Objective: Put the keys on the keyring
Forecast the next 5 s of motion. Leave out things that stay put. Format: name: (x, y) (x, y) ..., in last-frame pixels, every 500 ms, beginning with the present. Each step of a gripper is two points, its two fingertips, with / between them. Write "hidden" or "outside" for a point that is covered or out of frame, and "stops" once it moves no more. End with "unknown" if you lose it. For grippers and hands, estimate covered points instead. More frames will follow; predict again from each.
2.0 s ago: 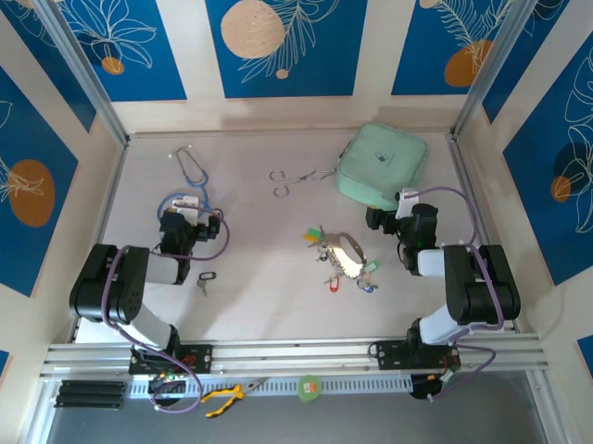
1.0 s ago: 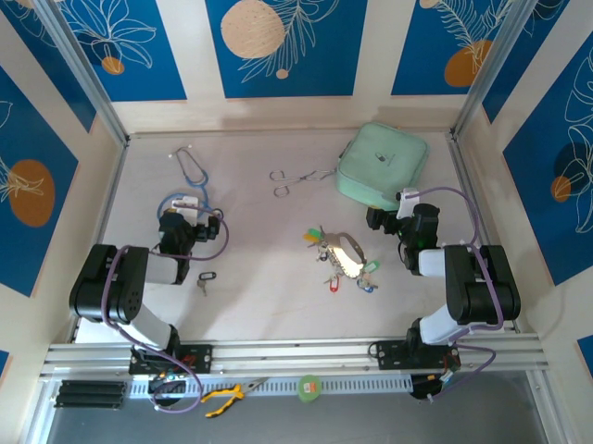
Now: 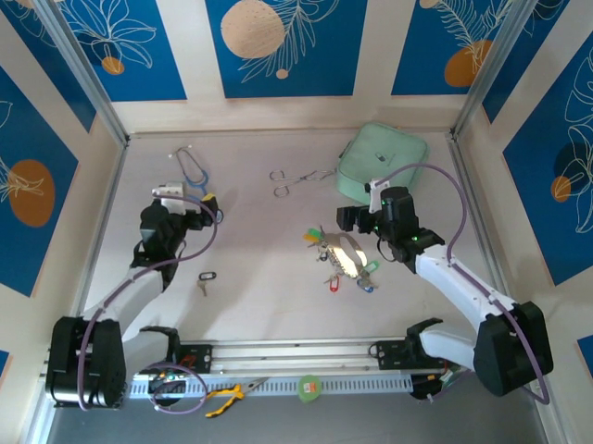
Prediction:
metal key holder with tagged keys: (344, 258) (344, 258) (344, 258) (344, 258) (344, 258) (344, 258) (342, 257) (332, 260) (318, 265) (313, 267) (313, 267)
robot's left gripper: (176, 195)/(209, 196) (228, 215)/(257, 218) (248, 234)/(275, 234) (248, 236)/(276, 236) (249, 236)/(276, 236) (249, 236)/(276, 237) (248, 236)/(275, 236) (246, 234)/(274, 234) (244, 235)/(272, 235) stops
robot's right gripper: (344, 210)/(374, 206) (337, 235)/(357, 235) (332, 252)/(342, 252) (333, 247)/(341, 248) (331, 247)/(337, 248) (329, 245)/(334, 246) (330, 247)/(334, 247) (318, 252)/(318, 252) (298, 265)/(298, 265) (293, 269)/(295, 269) (291, 272)/(295, 270)

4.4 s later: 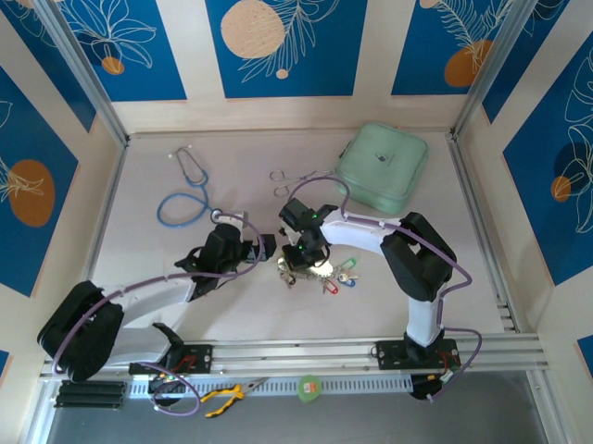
metal key holder with tagged keys: (313, 267) (313, 267) (313, 266) (313, 265) (317, 261) (307, 268) (296, 276) stops
robot's left gripper: (242, 238)/(271, 238) (241, 238)/(270, 238) (241, 238)/(269, 238) (235, 227)/(264, 230) (258, 221)/(274, 237) (286, 246)/(290, 260) (292, 266)/(292, 277) (293, 273)/(292, 284) (293, 280)/(293, 281) (293, 276)/(293, 277) (293, 275)/(293, 275)
robot's right gripper: (294, 269)/(295, 268) (291, 272)/(295, 270) (292, 273)/(295, 272) (297, 254)/(297, 254) (303, 254)/(303, 254) (304, 269)/(304, 269) (301, 277)/(301, 277) (298, 278)/(298, 277) (294, 279)/(294, 276) (305, 277)/(306, 267) (299, 280)/(300, 271)

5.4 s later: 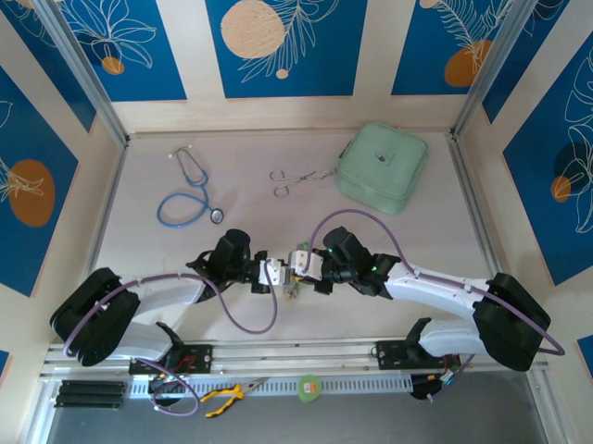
metal key holder with tagged keys: (295, 272) (293, 271) (293, 271) (291, 246) (274, 254) (282, 265) (284, 277) (284, 280) stops
robot's left gripper: (293, 275)/(293, 275) (291, 268)/(292, 276) (293, 273)/(293, 274) (286, 239)/(287, 239) (285, 246)/(285, 246) (286, 272)/(286, 272) (283, 279)/(283, 279) (284, 282)/(284, 282) (284, 282)/(284, 283) (278, 279)/(280, 288) (277, 279)/(279, 287)
robot's right gripper: (298, 274)/(298, 273) (298, 274)/(298, 274) (298, 274)/(298, 274) (308, 260)/(311, 251) (302, 265)/(304, 259) (308, 266)/(309, 259) (296, 277)/(296, 269) (288, 280)/(288, 272) (289, 283)/(288, 278) (288, 283)/(288, 283) (287, 284)/(287, 284)

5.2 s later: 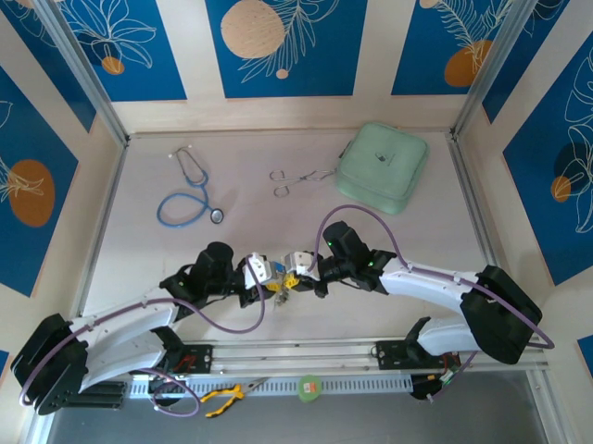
robot's right gripper: (286, 283)/(286, 283) (285, 284)/(284, 279) (298, 275)/(298, 266) (286, 288)/(286, 276) (289, 294)/(288, 290) (298, 281)/(298, 272) (288, 282)/(288, 274) (284, 283)/(284, 282) (284, 286)/(283, 280) (294, 281)/(294, 272) (294, 280)/(294, 272)

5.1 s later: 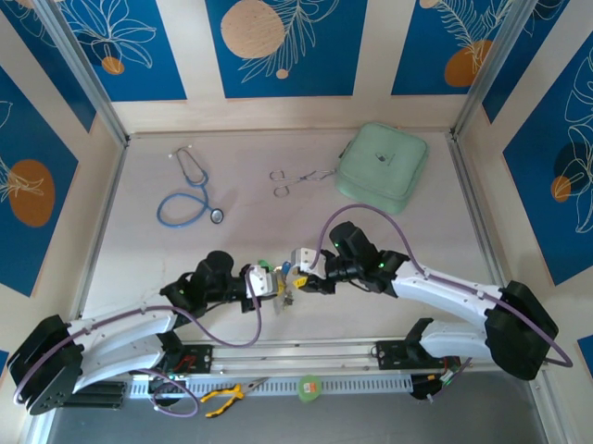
metal key holder with tagged keys: (280, 285) (284, 293) (283, 297) (283, 298) (283, 298) (283, 298) (283, 298) (282, 298) (281, 297) (287, 288) (298, 275)
robot's left gripper: (282, 287)/(282, 287) (289, 302)/(289, 302) (292, 301)/(290, 315) (264, 259)/(276, 276) (243, 252)/(263, 258) (247, 251)/(267, 255) (246, 250)/(266, 254) (246, 250)/(265, 253) (244, 250)/(264, 254) (237, 247)/(257, 251) (239, 245)/(257, 254)
robot's right gripper: (295, 282)/(296, 273) (312, 259)/(316, 251) (318, 254)/(324, 247) (306, 272)/(310, 264) (303, 282)/(308, 282) (298, 306)/(304, 308) (295, 303)/(301, 305) (293, 302)/(298, 304) (292, 300)/(292, 300) (299, 287)/(299, 287) (307, 263)/(307, 263)

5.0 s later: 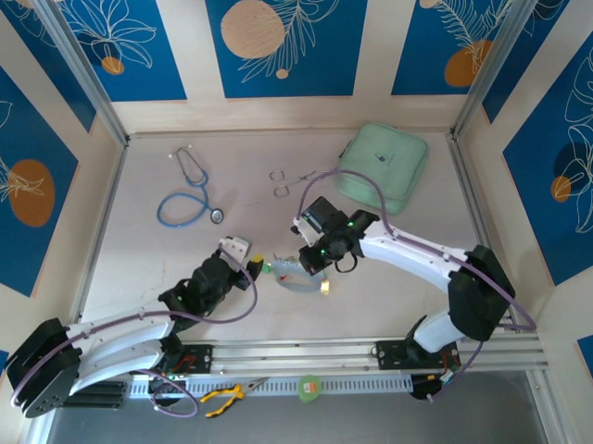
robot's left gripper: (239, 245)/(257, 254) (265, 242)/(278, 259) (279, 231)/(288, 250) (268, 230)/(281, 246) (265, 230)/(278, 245) (264, 230)/(278, 245) (264, 230)/(277, 245) (264, 229)/(277, 243) (261, 227)/(274, 240) (247, 228)/(259, 241) (269, 253)/(274, 269)
robot's right gripper: (307, 264)/(307, 264) (309, 252)/(309, 252) (318, 248)/(322, 247) (319, 263)/(327, 263) (314, 264)/(319, 264) (313, 266)/(318, 266) (311, 266)/(316, 266) (311, 265)/(314, 265) (310, 260)/(310, 260) (286, 254)/(286, 254) (285, 264)/(285, 264)

